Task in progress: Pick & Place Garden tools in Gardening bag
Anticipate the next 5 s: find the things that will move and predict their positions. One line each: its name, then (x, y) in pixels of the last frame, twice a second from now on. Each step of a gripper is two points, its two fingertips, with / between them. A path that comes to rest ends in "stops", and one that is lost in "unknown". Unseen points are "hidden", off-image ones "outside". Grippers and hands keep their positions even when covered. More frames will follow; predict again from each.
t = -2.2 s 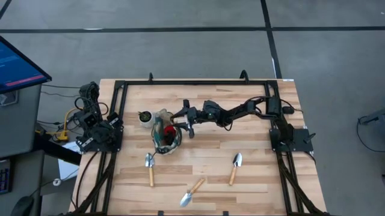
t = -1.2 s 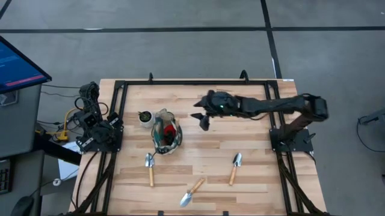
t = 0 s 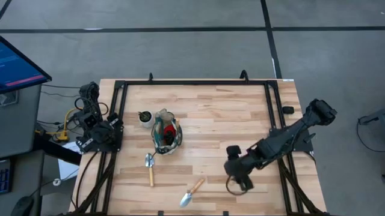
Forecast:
small wooden-handled trowel: hidden (235, 169) (235, 169) (235, 169) (235, 169) hidden (196, 160) (182, 145) (179, 134) (180, 136) (180, 137)
robot's right gripper: (231, 179)/(227, 168) (238, 179)/(230, 171) (234, 182)/(226, 175) (235, 182)/(227, 175) (236, 181)/(229, 175) (232, 179)/(230, 177) (204, 165)/(204, 162) (178, 143)/(179, 140) (173, 134)/(174, 132) (179, 132)/(180, 130) (178, 134)/(179, 132)

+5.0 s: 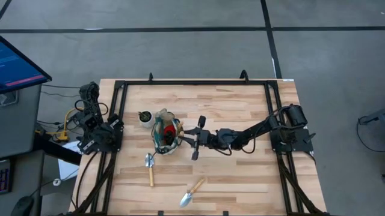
robot's left gripper: (111, 132)/(111, 133) (111, 132)/(111, 133) (111, 132)/(111, 133) (111, 132)/(111, 133) (112, 132)/(111, 133) (111, 130)/(110, 131) (128, 127)/(128, 128) (128, 147)/(128, 152) (116, 162)/(109, 168) (105, 170)/(95, 174) (125, 147)/(122, 151)
robot's right gripper: (178, 134)/(179, 132) (177, 135)/(177, 132) (175, 136)/(176, 133) (174, 137)/(175, 135) (174, 139)/(175, 134) (174, 139)/(177, 126) (185, 133)/(188, 119) (188, 133)/(192, 119) (189, 133)/(192, 120) (197, 151)/(198, 138) (202, 162)/(202, 148)

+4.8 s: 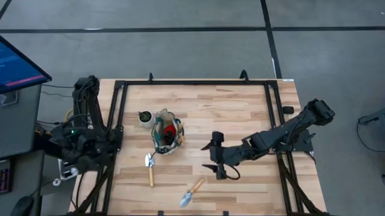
robot's left gripper: (111, 166)/(102, 169) (134, 137)/(133, 141) (137, 152)/(134, 155) (134, 170)/(129, 172) (139, 192)/(134, 197) (140, 180)/(134, 189) (145, 179)/(141, 186) (151, 180)/(147, 186) (150, 176)/(145, 181) (151, 178)/(145, 182) (154, 180)/(148, 184)
robot's right gripper: (201, 163)/(201, 149) (204, 165)/(205, 151) (202, 188)/(199, 174) (201, 190)/(196, 177) (202, 190)/(199, 177) (205, 189)/(201, 176) stops

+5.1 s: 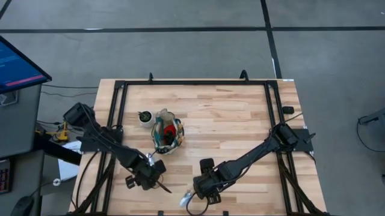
small wooden-handled spade: (150, 169) (151, 169) hidden (144, 155) (141, 128) (142, 124) (146, 122) (150, 125) (155, 127) stops
robot's left gripper: (154, 180)/(148, 183) (154, 180)/(149, 182) (154, 181)/(152, 182) (156, 158)/(155, 161) (137, 121)/(137, 124) (141, 119)/(141, 122) (149, 121)/(149, 124) (153, 124)/(153, 126) (159, 125)/(158, 127) (162, 124)/(161, 129) (163, 120)/(161, 130)
robot's right gripper: (205, 190)/(203, 177) (205, 190)/(203, 177) (205, 190)/(203, 177) (203, 191)/(202, 177) (201, 189)/(200, 176) (200, 186)/(199, 173) (195, 184)/(195, 171) stops

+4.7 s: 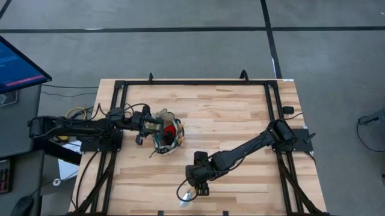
wide wooden-handled trowel: (192, 193) (192, 193) (192, 193) (192, 193) (192, 192) (191, 191) (191, 173) (189, 107) (185, 93) hidden hidden
robot's left gripper: (162, 124)/(161, 130) (163, 118)/(162, 128) (163, 108)/(161, 120) (149, 107)/(145, 120) (132, 110)/(126, 122) (130, 111)/(126, 117) stops
robot's right gripper: (194, 183)/(194, 170) (196, 185)/(195, 172) (199, 187)/(196, 174) (198, 189)/(192, 177) (199, 192)/(193, 181) (195, 186)/(195, 184) (199, 175)/(198, 173) (198, 102)/(198, 99) (194, 84)/(193, 82) (187, 97)/(186, 95) (184, 101)/(183, 99)

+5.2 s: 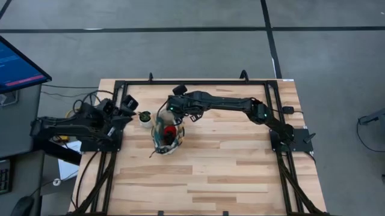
wide wooden-handled trowel: hidden hidden hidden (182, 116) (182, 123) (177, 132) (174, 136) (173, 137) (173, 138) (171, 140) (171, 142)
robot's left gripper: (136, 114)/(133, 118) (152, 97)/(153, 100) (163, 99)/(163, 104) (172, 103)/(170, 109) (175, 114)/(172, 119) (178, 124)/(173, 130) (178, 131)/(174, 136) (180, 137)/(177, 141) (180, 135)/(176, 139) (180, 134)/(178, 137) (178, 139)/(177, 141)
robot's right gripper: (186, 101)/(185, 99) (187, 102)/(185, 100) (189, 100)/(188, 99) (193, 99)/(192, 97) (192, 116)/(190, 114) (185, 125)/(184, 124) (182, 128)/(181, 126) (182, 128)/(181, 126) (182, 130)/(180, 128) (180, 133)/(179, 132) (180, 134)/(179, 132)

